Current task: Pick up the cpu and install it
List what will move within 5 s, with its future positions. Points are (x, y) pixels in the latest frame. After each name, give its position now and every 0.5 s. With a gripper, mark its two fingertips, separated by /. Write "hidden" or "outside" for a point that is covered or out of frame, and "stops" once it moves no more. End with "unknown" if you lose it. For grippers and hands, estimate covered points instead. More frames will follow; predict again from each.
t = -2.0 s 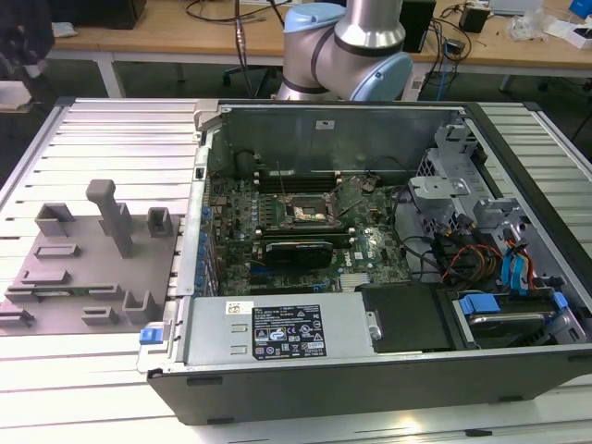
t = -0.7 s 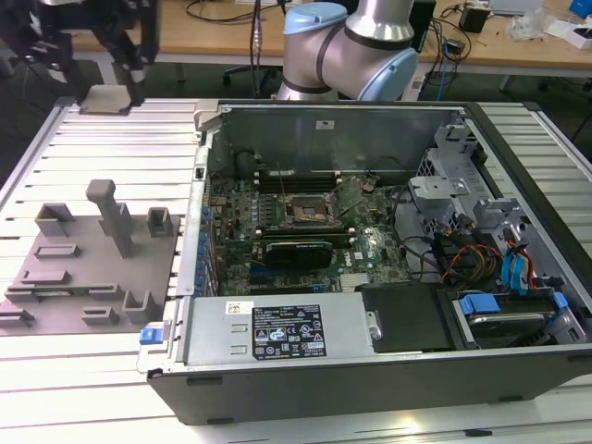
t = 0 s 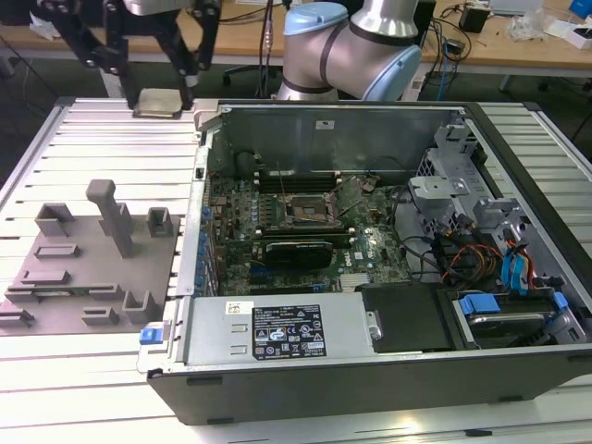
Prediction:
silver square CPU: (158, 104) (185, 104) (212, 105) (240, 106) (258, 107) (271, 111) (281, 118) (290, 125) (299, 131) (307, 134) (316, 140)
gripper: (183, 113)/(139, 112) (214, 114)/(171, 114) (238, 115)/(195, 114) (264, 116)/(221, 115) (283, 116)/(241, 115) (288, 116)/(246, 115) (292, 123)/(251, 122) (305, 131)/(265, 130) (318, 138)/(280, 137) (325, 141)/(288, 140) (332, 146)/(296, 145)

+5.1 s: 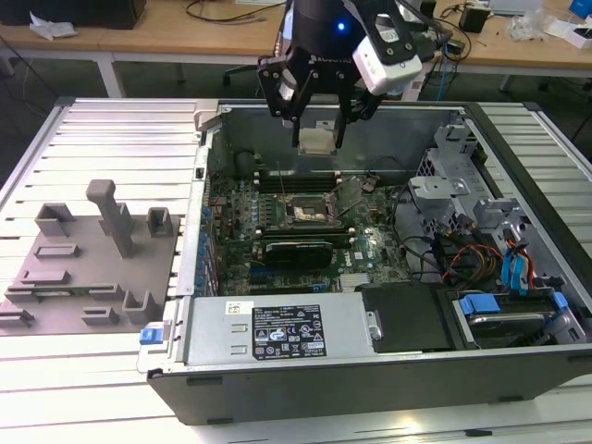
silver square CPU: (317, 142) (321, 148) (322, 153) (321, 156) (321, 159) (322, 162) (321, 165) (319, 169) (317, 171) (315, 172) (313, 174)
gripper: (333, 147)/(297, 146) (338, 153)/(303, 153) (338, 157)/(304, 157) (336, 160)/(303, 160) (335, 162)/(302, 163) (336, 165)/(303, 166) (335, 170)/(303, 171) (333, 172)/(302, 173) (330, 167)/(300, 169) (329, 169)/(299, 171) (329, 172)/(299, 174)

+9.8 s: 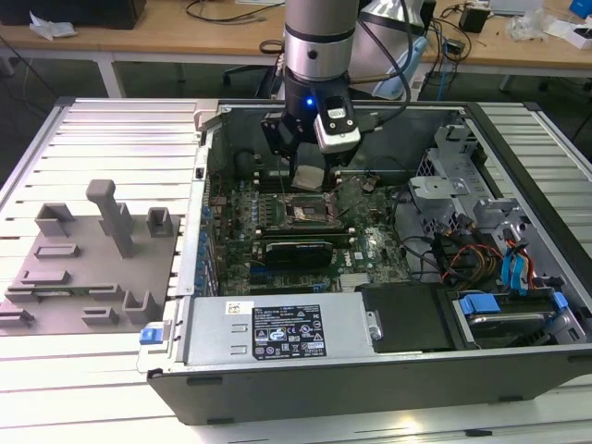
gripper: (324, 182)/(295, 177) (324, 183)/(296, 177) (323, 185)/(297, 176) (323, 186)/(297, 176) (322, 187)/(298, 175) (321, 188)/(299, 175) (320, 189)/(300, 175) (319, 191)/(301, 175) (318, 192)/(302, 175) stops

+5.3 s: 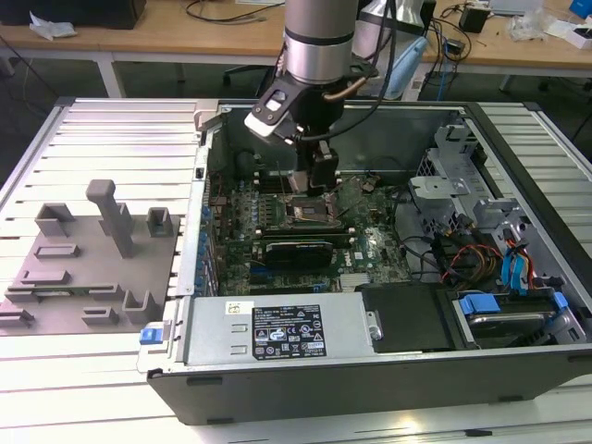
silver square CPU: (305, 181) (305, 184) (306, 187) (307, 190) (308, 193) (310, 197) (310, 199) (310, 201) (310, 203) stops
gripper: (313, 195)/(305, 176) (311, 199)/(306, 179) (310, 203)/(305, 183) (310, 206)/(305, 187) (310, 207)/(305, 187) (313, 211)/(308, 191) (313, 213)/(308, 193) (312, 215)/(308, 196) stops

